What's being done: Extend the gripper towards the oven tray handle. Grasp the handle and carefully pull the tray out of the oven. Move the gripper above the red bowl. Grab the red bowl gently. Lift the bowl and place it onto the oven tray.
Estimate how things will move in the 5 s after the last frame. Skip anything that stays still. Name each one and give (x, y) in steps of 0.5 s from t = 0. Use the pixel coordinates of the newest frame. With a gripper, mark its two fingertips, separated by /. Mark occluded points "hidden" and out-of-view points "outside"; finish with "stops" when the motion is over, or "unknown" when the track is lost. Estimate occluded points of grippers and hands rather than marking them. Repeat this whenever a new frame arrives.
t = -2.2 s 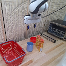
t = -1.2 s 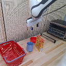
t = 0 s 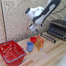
dark oven tray: (60, 29) (60, 29) (60, 29) (60, 29) (60, 29) (60, 29) (60, 29) (60, 29) (60, 29) (58, 30) (57, 30)
gripper: (42, 26)/(38, 31) (46, 27)/(43, 31) (49, 28)/(46, 32) (54, 29)/(50, 33) (59, 29)/(54, 33) (60, 30)/(56, 33) (60, 31)/(56, 33) (59, 31)/(58, 32) (59, 31)/(58, 31) (56, 32)/(55, 32) (54, 32)/(54, 32)

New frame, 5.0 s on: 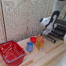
red bowl: (34, 40) (34, 40) (34, 40) (34, 40) (34, 40) (34, 40) (34, 40) (34, 40) (35, 40) (35, 39) (35, 38)
gripper: (54, 32)/(54, 32) (51, 35)/(50, 35) (49, 31)/(48, 32) (49, 29)/(45, 32) (46, 29)/(42, 32) (42, 31)/(38, 34) (42, 35)/(37, 37) (42, 39)/(37, 40) (41, 39)/(38, 40) (40, 40)/(39, 40) (39, 37)/(39, 37)

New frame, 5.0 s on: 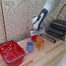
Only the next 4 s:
red bowl: (35, 38) (37, 35) (39, 31) (42, 29) (44, 27) (47, 26) (51, 25) (55, 26) (56, 28)
gripper: (39, 37)/(39, 37) (41, 34)/(41, 34) (44, 30)/(43, 30) (46, 27)/(46, 27) (49, 25)/(49, 25) (51, 25)/(51, 25) (56, 23)/(56, 23) (61, 25)/(61, 25) (61, 28)/(61, 28)

